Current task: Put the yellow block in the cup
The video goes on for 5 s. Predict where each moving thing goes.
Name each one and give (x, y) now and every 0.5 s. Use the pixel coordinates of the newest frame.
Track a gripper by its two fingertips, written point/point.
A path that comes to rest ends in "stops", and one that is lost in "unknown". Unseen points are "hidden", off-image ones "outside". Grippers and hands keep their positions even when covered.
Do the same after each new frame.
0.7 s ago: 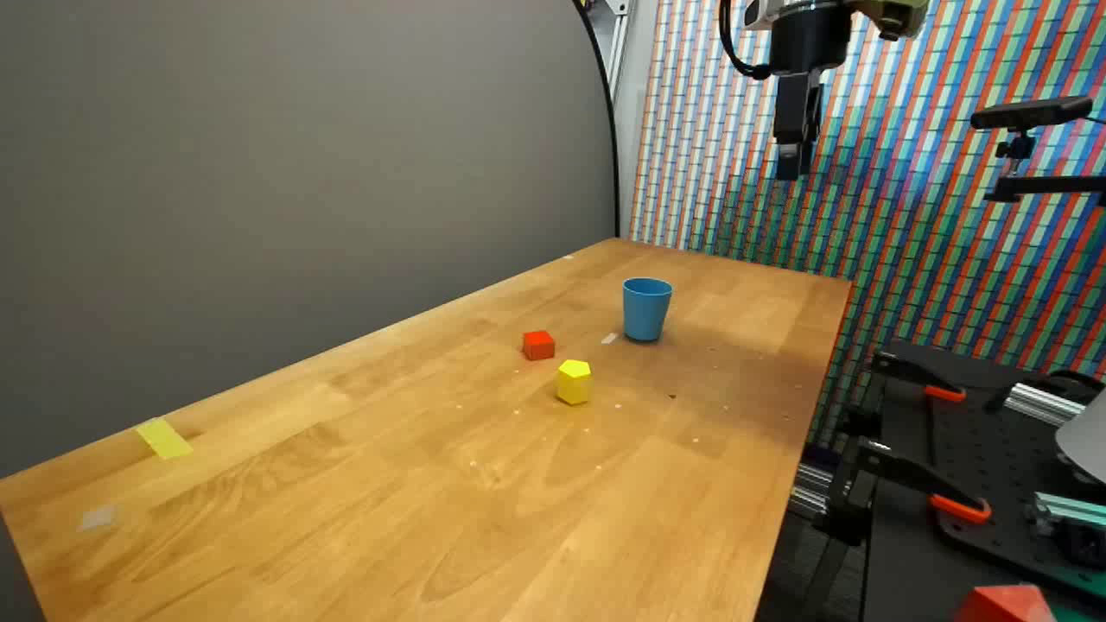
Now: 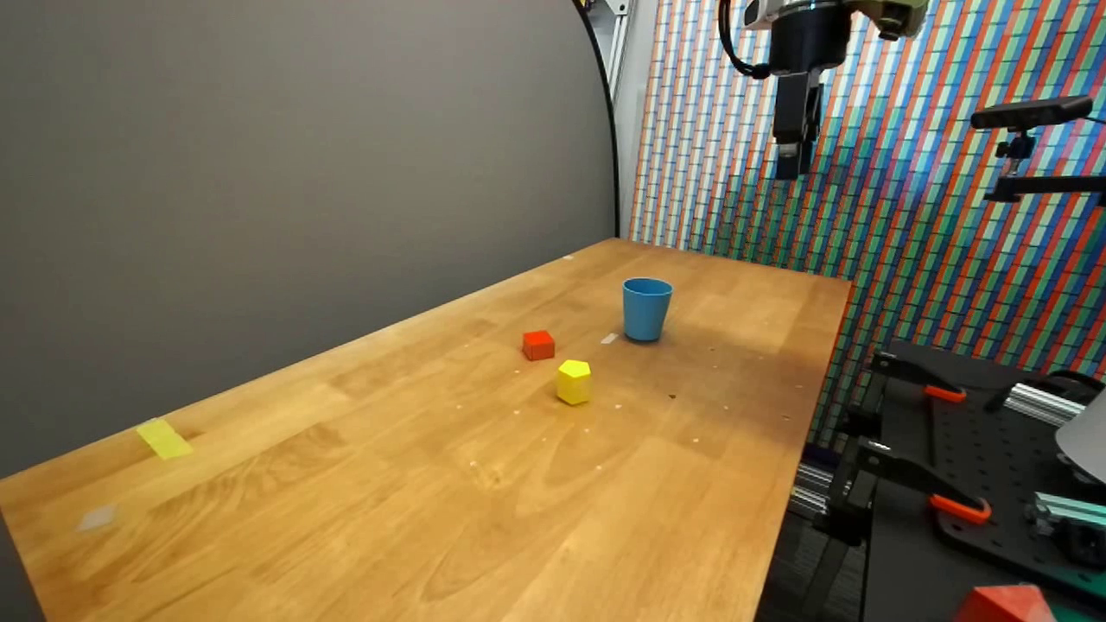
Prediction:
yellow block: (574, 382) (574, 382) (574, 382) (574, 382) (574, 382) (574, 382) (574, 377) (577, 361) (593, 272) (640, 240) (665, 256)
gripper: (799, 175)/(787, 181) (734, 198)/(729, 213) (626, 262)/(624, 283) (561, 333)/(553, 352) (565, 372)/(553, 392) (573, 376)/(555, 397) (588, 386)/(568, 407) (586, 372)/(572, 384) (598, 278)/(580, 286) (653, 250)/(632, 255) (674, 265)/(652, 270)

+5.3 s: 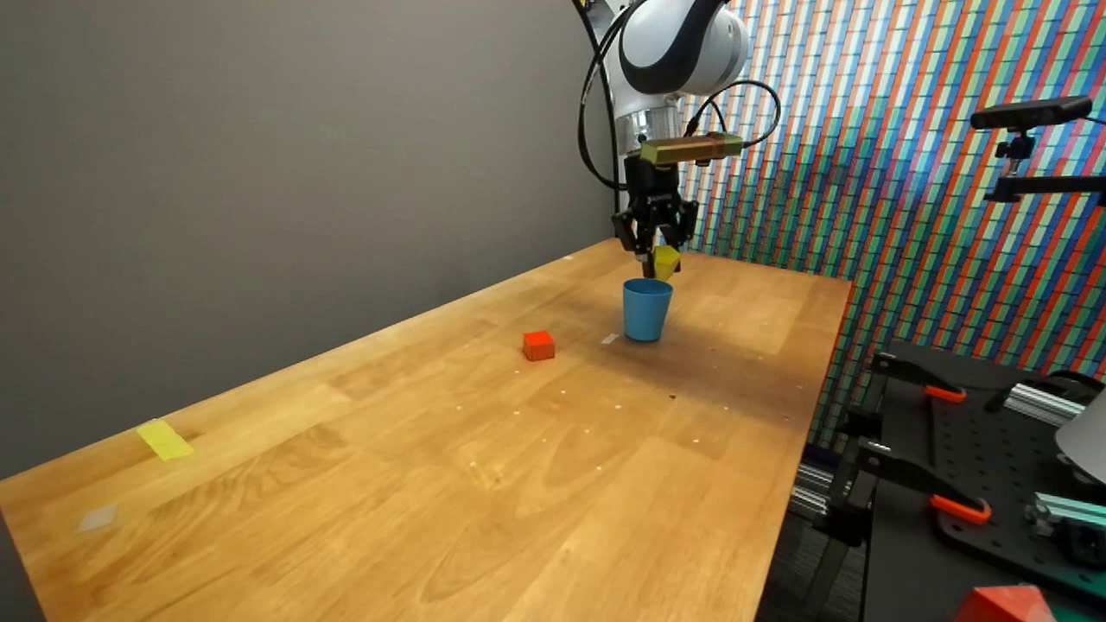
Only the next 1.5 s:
gripper: (674, 272)/(652, 277) (669, 274)/(645, 280) (670, 256)/(626, 268) (658, 202)/(625, 223)

